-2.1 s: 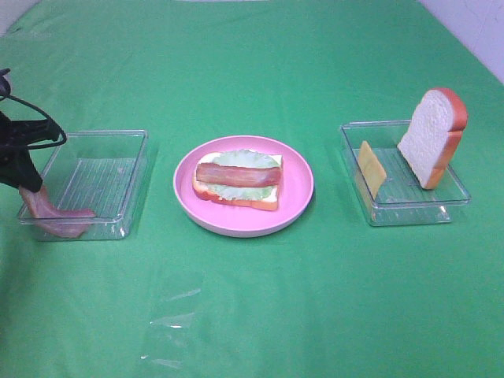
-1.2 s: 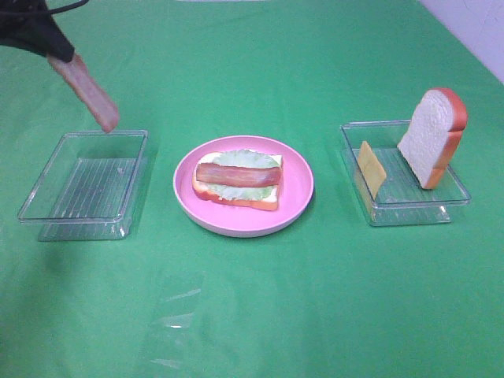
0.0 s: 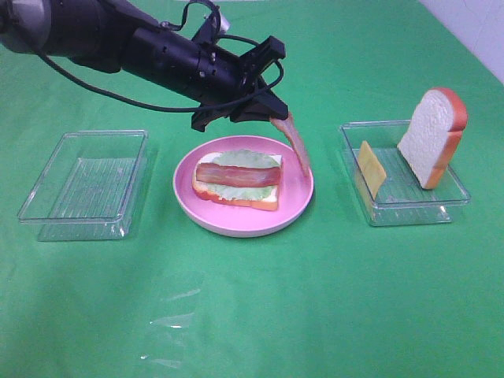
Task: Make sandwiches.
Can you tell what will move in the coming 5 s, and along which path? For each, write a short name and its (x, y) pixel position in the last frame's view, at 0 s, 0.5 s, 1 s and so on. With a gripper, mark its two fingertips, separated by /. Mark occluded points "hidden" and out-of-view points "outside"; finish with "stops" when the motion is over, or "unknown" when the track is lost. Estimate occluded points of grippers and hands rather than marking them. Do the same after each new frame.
bacon strip: (295, 142) (241, 171) (232, 174) stops
left gripper: (283, 120)/(287, 115) (216, 154)/(220, 150) (183, 152)/(234, 142) (135, 111)/(203, 115) (63, 88)/(140, 109) outside outside outside outside outside outside

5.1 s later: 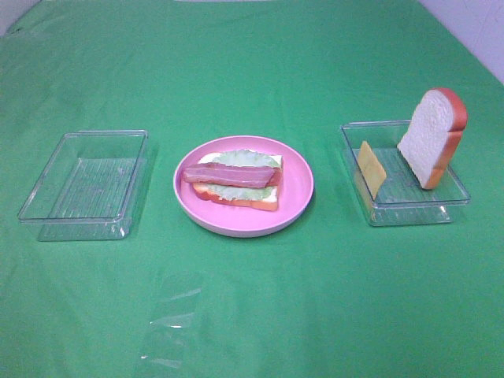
yellow cheese slice: (371, 170) (371, 170) (371, 170) (371, 170) (371, 170) (371, 170) (371, 171) (374, 175) (380, 155) (389, 115) (339, 102)
right gripper: outside outside outside (430, 146)/(495, 145) (378, 157)/(453, 154) (344, 175)/(413, 170) (343, 184)/(403, 179) (364, 184)/(386, 181) (379, 161)/(384, 159) (388, 118)/(394, 116) (337, 106)/(343, 102)

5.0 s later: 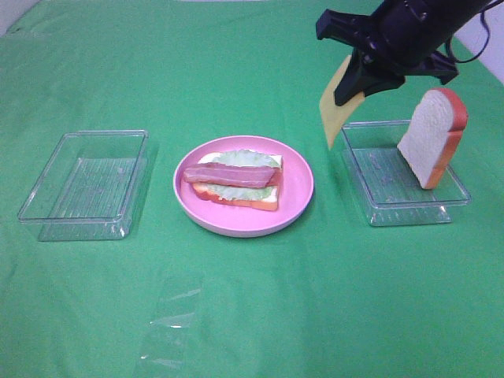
yellow cheese slice: (339, 102) (232, 132) (216, 162) (234, 174) stops
white bread slice: (433, 138) (433, 138) (433, 138) (433, 138) (433, 138) (433, 138) (433, 138) (430, 126) (425, 110) (347, 87) (231, 117)
right gripper: (337, 106)/(343, 102) (229, 137)/(235, 134) (213, 164)/(225, 161) (212, 171)/(269, 167) (260, 107)/(328, 83) (395, 69)/(470, 52) (408, 104)/(478, 101) (412, 110)/(463, 110) (415, 103)/(443, 102) (342, 84)/(361, 81) (226, 114)/(246, 111)

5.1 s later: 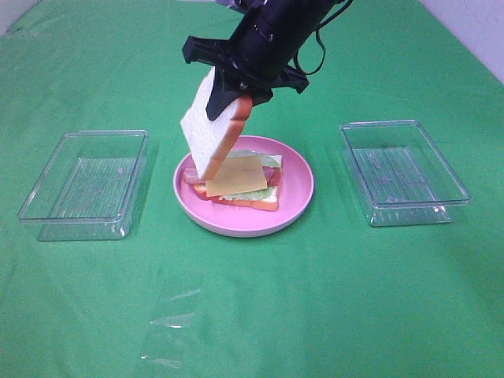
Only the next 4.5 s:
white bread slice: (216, 123) (216, 155) (225, 162) (234, 167) stops
right gripper: (211, 120)/(231, 117) (212, 152)/(231, 148) (244, 130)/(283, 118) (279, 104)/(338, 83) (322, 123)/(394, 98) (435, 246)/(497, 223) outside outside outside outside

